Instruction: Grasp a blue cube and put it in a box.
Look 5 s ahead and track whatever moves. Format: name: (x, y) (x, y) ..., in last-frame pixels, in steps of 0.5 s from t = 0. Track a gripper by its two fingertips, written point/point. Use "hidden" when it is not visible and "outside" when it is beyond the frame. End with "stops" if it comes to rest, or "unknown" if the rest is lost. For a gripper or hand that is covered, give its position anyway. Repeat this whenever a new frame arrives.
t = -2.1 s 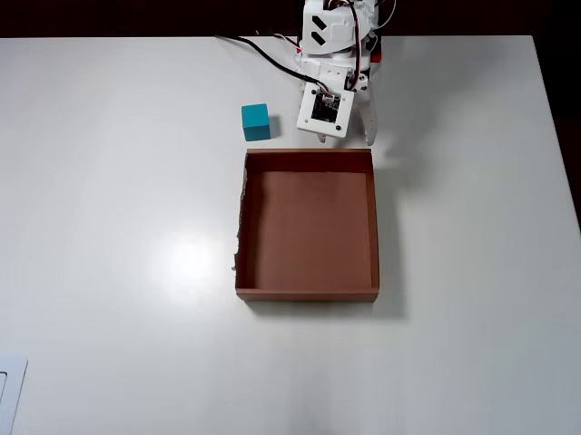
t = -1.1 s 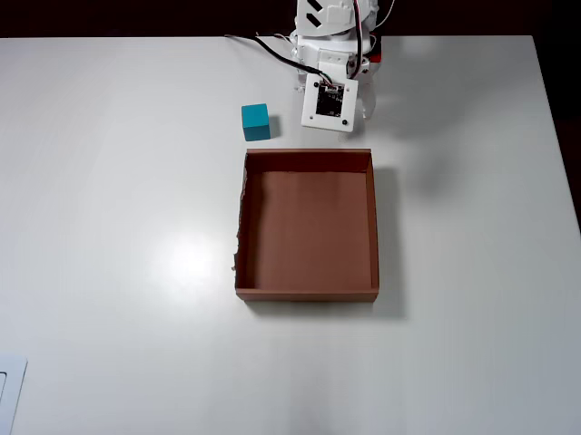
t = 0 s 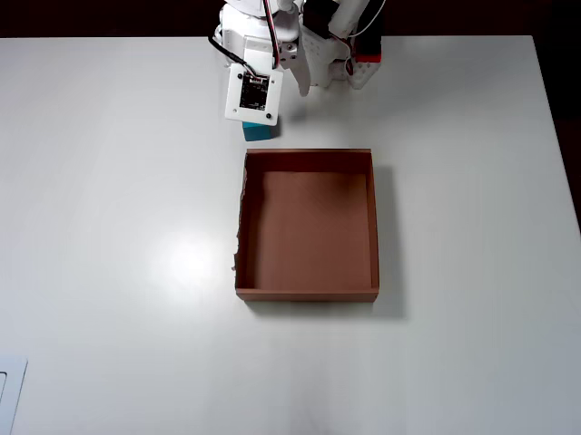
blue cube: (256, 122) (256, 122) (256, 122) (256, 122) (257, 122) (261, 122) (261, 126) (260, 121) (260, 114) (270, 130) (288, 159)
gripper: (254, 100)/(275, 110) (228, 113)/(251, 126) (230, 128)/(254, 140) (241, 131)/(264, 142) (247, 132)/(259, 138) (250, 130)/(254, 132) (252, 128)/(255, 130) (250, 123)/(253, 124) (247, 114)/(250, 116) (256, 128)/(259, 130) (274, 157)/(277, 159)

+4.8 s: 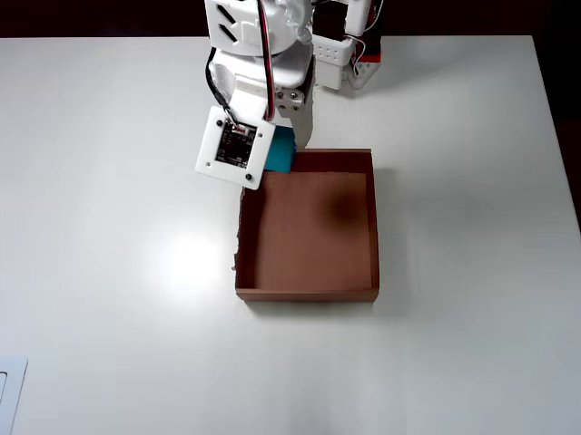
blue cube: (278, 148) (302, 177) (314, 217) (317, 223) stops
gripper: (266, 146)/(268, 148) (289, 172)/(292, 174) (303, 209)/(306, 211) (307, 223)/(310, 225) (303, 224)/(310, 230) (299, 213)/(322, 233) (285, 190)/(313, 215) (289, 152)/(311, 169) (313, 136)/(318, 139) (337, 137)/(343, 139) (343, 143)/(346, 143)

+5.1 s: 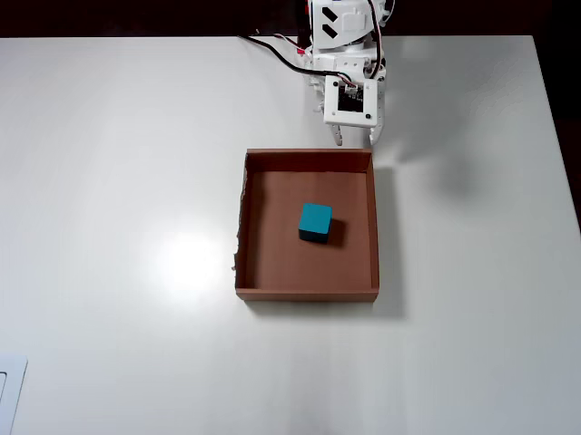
gripper: (344, 143)/(348, 144) (347, 143)/(351, 144) (347, 142)/(352, 143) (348, 141)/(355, 142) (344, 154)/(352, 156) (322, 155)/(329, 158) (328, 154)/(334, 157) (350, 146)/(357, 147) (353, 139)/(359, 140) (351, 134)/(358, 135) (350, 134)/(363, 136)

